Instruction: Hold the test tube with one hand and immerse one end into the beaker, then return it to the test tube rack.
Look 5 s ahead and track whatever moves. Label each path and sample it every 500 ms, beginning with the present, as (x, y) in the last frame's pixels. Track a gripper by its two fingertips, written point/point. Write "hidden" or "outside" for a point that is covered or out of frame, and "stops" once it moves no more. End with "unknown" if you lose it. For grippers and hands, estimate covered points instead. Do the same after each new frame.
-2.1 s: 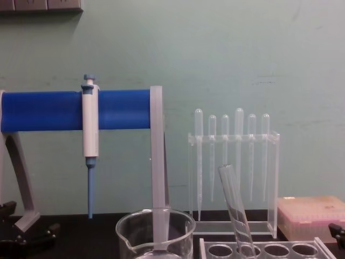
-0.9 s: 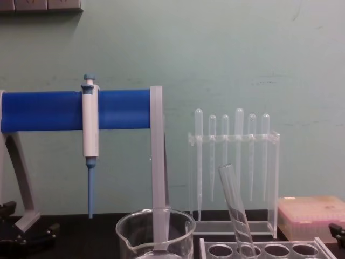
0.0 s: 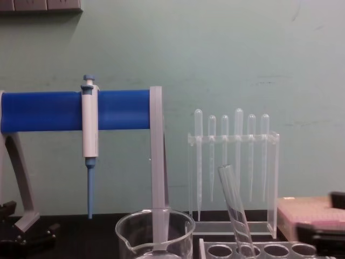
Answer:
glass test tube: (240, 228) (240, 228) (240, 228) (242, 227) (247, 207) (254, 171) (254, 162) stops
robot's right gripper: (302, 239)/(333, 205) (232, 232)/(263, 204) (209, 223)/(239, 199) (214, 214)/(231, 201) (228, 185)/(236, 182) (241, 122)/(250, 121) (236, 125)/(244, 122) stops

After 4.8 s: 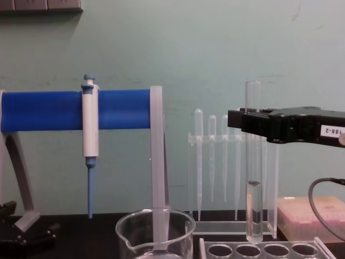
glass test tube: (254, 162) (254, 162) (254, 162) (254, 162) (254, 162) (254, 162) (254, 162) (236, 147) (189, 135) (162, 166) (158, 210)
robot's right gripper: (236, 125)/(244, 122) (236, 125)/(244, 122) (236, 125)/(244, 122) (236, 125)/(244, 122) (236, 125)/(244, 122) (236, 125)/(244, 122) (236, 125)/(244, 122) (228, 116)/(237, 113) (167, 91)/(176, 90) (141, 133)/(150, 130) (142, 183)/(151, 179)

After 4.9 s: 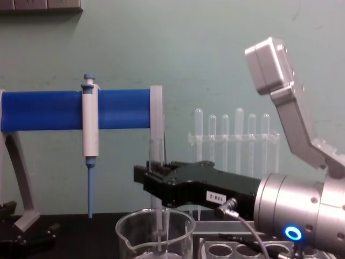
glass test tube: (158, 208) (157, 215) (155, 221) stops
robot's right gripper: (142, 178)/(151, 174) (139, 193)/(148, 188) stops

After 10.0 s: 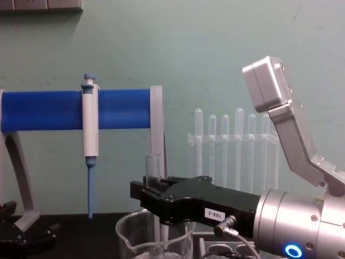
glass test tube: (155, 221) (155, 221) (155, 221) (155, 221) (155, 221) (157, 190) (184, 124) (226, 143) (253, 176) (252, 193) (249, 210)
robot's right gripper: (138, 194)/(148, 189) (138, 194)/(148, 189) (138, 194)/(148, 189) (138, 194)/(148, 189) (138, 194)/(148, 189) (140, 161)/(149, 158) (168, 75)/(178, 74) (234, 100)/(242, 97) (236, 145)/(244, 141) (233, 163)/(241, 159) (226, 187)/(234, 182)

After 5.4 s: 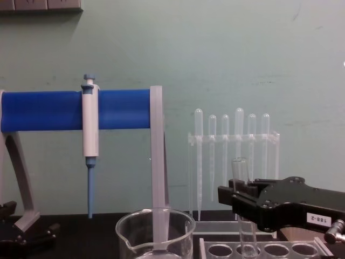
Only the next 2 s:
robot's right gripper: (226, 200)/(234, 194) (228, 213)/(248, 198) (307, 219)/(341, 199) (336, 235)/outside (334, 238)/outside

